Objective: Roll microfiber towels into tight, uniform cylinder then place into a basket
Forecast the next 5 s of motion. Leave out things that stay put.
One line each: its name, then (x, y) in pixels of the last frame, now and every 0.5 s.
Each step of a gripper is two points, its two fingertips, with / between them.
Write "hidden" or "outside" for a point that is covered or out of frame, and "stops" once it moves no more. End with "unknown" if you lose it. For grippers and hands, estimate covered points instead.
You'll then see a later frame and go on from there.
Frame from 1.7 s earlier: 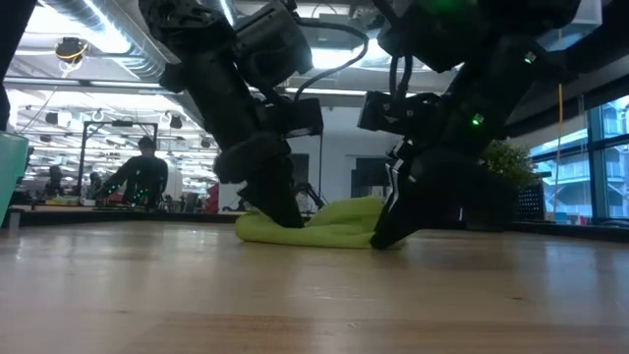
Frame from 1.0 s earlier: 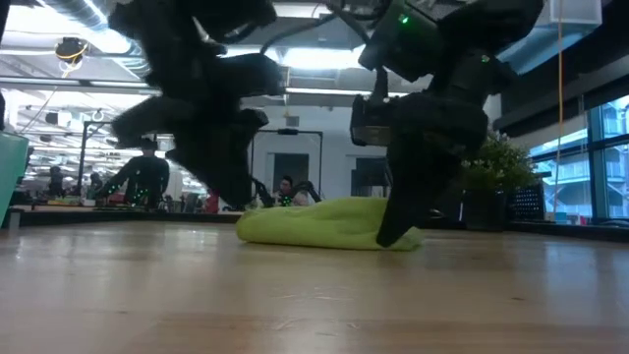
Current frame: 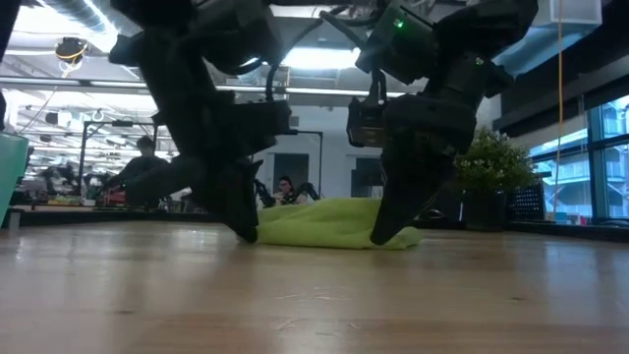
yellow-green microfiber towel: (329, 225) (324, 219) (323, 215) (339, 219) (352, 224) (333, 224) (321, 222) (333, 222) (336, 221) (336, 225) (336, 227)
robot's left gripper: (252, 239)/(251, 240) (253, 204)/(253, 204) (265, 177)/(265, 177) (303, 179)/(303, 179) (326, 190)/(326, 190) (262, 213)/(262, 213) (247, 244)/(247, 244) (250, 247)/(250, 247) (251, 247)/(251, 247) (252, 247)/(252, 247) (259, 243)/(258, 243)
robot's right gripper: (374, 235)/(374, 235) (378, 244)/(378, 244) (380, 247)/(380, 247) (379, 247)/(379, 247) (376, 245)/(376, 245) (381, 247)/(381, 247) (382, 247)/(382, 247) (387, 203)/(385, 212) (374, 150)/(376, 156) (382, 186)/(383, 189) (407, 219)/(405, 224)

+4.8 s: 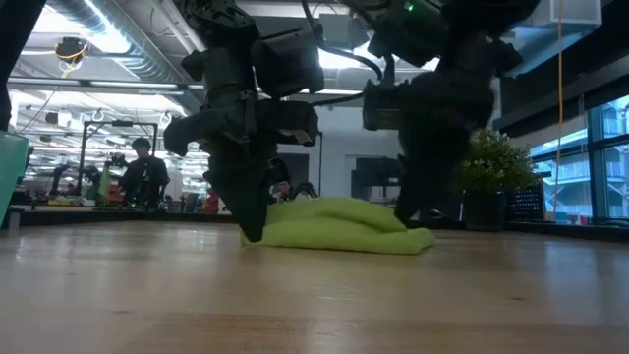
robot's left gripper: (255, 247)/(255, 247) (261, 241)/(260, 241) (258, 241)/(258, 241) (258, 241)/(258, 241) (255, 237)/(251, 238) (249, 226)/(241, 228) (312, 163)/(307, 163) (326, 210)/(317, 211) (327, 241)/(319, 243) stops
robot's right gripper: (397, 210)/(397, 215) (426, 225)/(424, 227) (392, 211)/(393, 211) (379, 242)/(379, 242) (381, 245)/(381, 245) (382, 246)/(382, 246) (382, 246)/(382, 246) (382, 246)/(382, 247) (385, 245)/(385, 245) (402, 194)/(402, 194) (394, 204)/(394, 205)

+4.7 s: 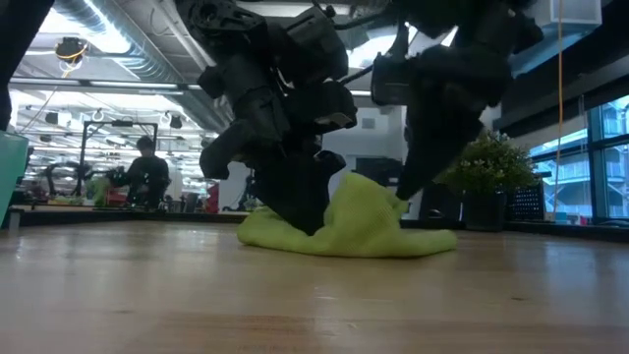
yellow-green microfiber towel: (346, 225) (345, 225) (344, 225) (344, 225) (343, 226) (339, 229) (336, 232) (333, 228) (334, 230) (334, 231) (337, 225)
robot's left gripper: (326, 244)/(317, 247) (327, 240)/(318, 242) (327, 239)/(319, 241) (326, 239)/(318, 241) (326, 239)/(318, 241) (324, 239)/(316, 241) (322, 232)/(314, 234) (294, 174)/(284, 174) (276, 216)/(265, 222) (267, 252)/(260, 256) (273, 205)/(273, 205)
robot's right gripper: (401, 189)/(401, 189) (391, 211)/(391, 212) (389, 224)/(387, 228) (411, 171)/(399, 195) (351, 135)/(339, 150) (335, 184)/(329, 186) (379, 225)/(372, 223) (389, 236)/(383, 234) stops

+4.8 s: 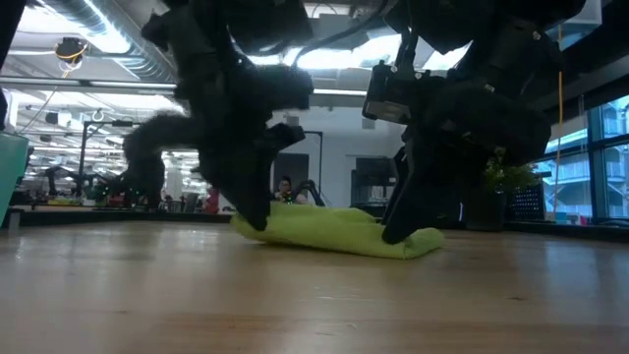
yellow-green microfiber towel: (333, 230) (344, 217) (341, 221) (362, 226) (379, 229) (381, 229) (341, 229) (343, 226) (368, 223) (376, 232) (376, 233)
robot's left gripper: (264, 229)/(264, 229) (304, 170)/(304, 170) (287, 192)/(287, 192) (332, 185)/(332, 185) (350, 201)/(350, 201) (335, 207)/(335, 207) (261, 221)/(261, 221) (308, 190)/(308, 190) (342, 189)/(342, 189) (340, 235)/(340, 235) (333, 244)/(333, 244)
robot's right gripper: (388, 235)/(381, 233) (387, 235)/(381, 234) (387, 236)/(381, 234) (388, 236)/(382, 235) (389, 237)/(382, 235) (392, 238)/(384, 237) (423, 250)/(407, 249) (443, 255)/(419, 254) (447, 258)/(422, 256) (444, 257)/(420, 255) (415, 247)/(412, 247)

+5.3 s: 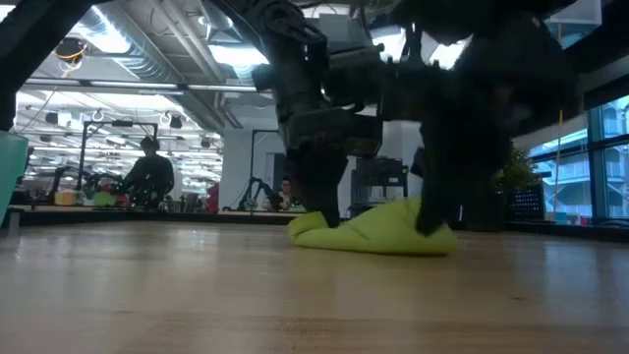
yellow-green microfiber towel: (375, 230) (379, 222) (371, 223) (361, 226) (351, 228) (348, 227) (350, 225) (353, 223) (350, 223) (337, 230) (333, 230)
robot's left gripper: (322, 250)/(322, 250) (315, 256)/(315, 256) (306, 259)/(306, 259) (304, 258)/(304, 258) (299, 239)/(299, 239) (294, 237)/(294, 237) stops
robot's right gripper: (425, 227)/(424, 228) (431, 196)/(431, 197) (418, 199)/(419, 200) (415, 211)/(416, 212) (420, 233)/(420, 234) (416, 225)/(414, 234) (438, 199)/(437, 212) (451, 152)/(444, 164) (406, 151)/(397, 163) (393, 226)/(388, 227) (396, 253)/(392, 250)

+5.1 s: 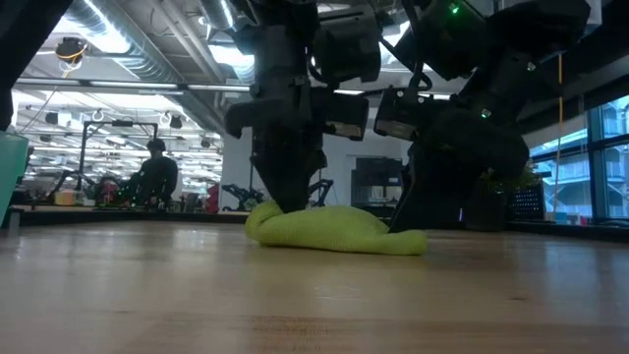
yellow-green microfiber towel: (332, 230) (329, 229) (327, 229) (324, 229) (316, 228) (300, 228) stops
robot's left gripper: (295, 229)/(295, 229) (295, 222)/(291, 223) (284, 178)/(280, 178) (264, 105)/(260, 101) (258, 130)/(252, 127) (250, 126)/(243, 123) (273, 128)/(269, 125) (247, 180)/(240, 179) (258, 180)/(236, 179) (297, 174)/(275, 175) (304, 232)/(282, 237)
robot's right gripper: (397, 254)/(392, 250) (399, 256)/(394, 252) (399, 256)/(394, 253) (393, 253)/(389, 250) (382, 245)/(379, 244) (359, 224)/(358, 227) (357, 221)/(356, 224) stops

